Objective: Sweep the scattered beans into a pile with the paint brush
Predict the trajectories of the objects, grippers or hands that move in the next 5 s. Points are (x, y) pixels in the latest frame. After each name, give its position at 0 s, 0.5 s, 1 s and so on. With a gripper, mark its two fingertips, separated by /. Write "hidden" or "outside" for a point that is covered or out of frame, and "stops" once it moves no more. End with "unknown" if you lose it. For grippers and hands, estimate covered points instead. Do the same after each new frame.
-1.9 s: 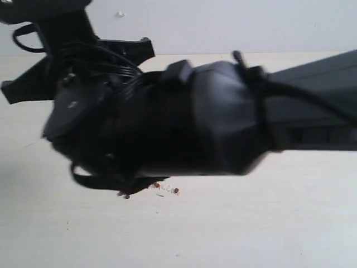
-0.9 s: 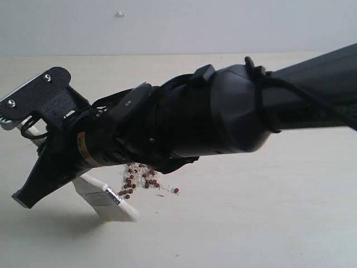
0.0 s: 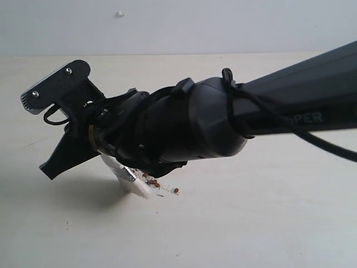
white paint brush: (115, 166) (63, 169) (116, 174) (164, 188) (159, 184) (152, 164) (145, 135) (124, 124) (109, 149) (174, 168) (251, 185)
robot's right gripper: (73, 130)/(79, 125) outside (118, 132)/(116, 123) (140, 189)/(138, 181) (130, 177)/(128, 170) (119, 151)/(117, 145) (111, 123)/(111, 118) (101, 81)/(102, 77) (90, 107)/(94, 105) (110, 117)/(114, 114) (234, 142)/(239, 144)

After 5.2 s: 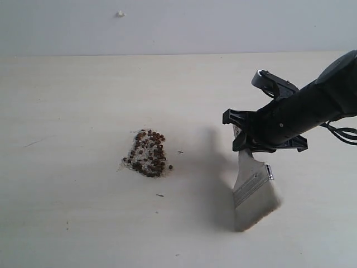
white paint brush: (253, 185) (259, 185) stops
robot's right gripper: (234, 148)/(240, 150) (234, 143)/(249, 148) (301, 115)/(301, 115) (327, 105)/(327, 105) outside outside outside stops

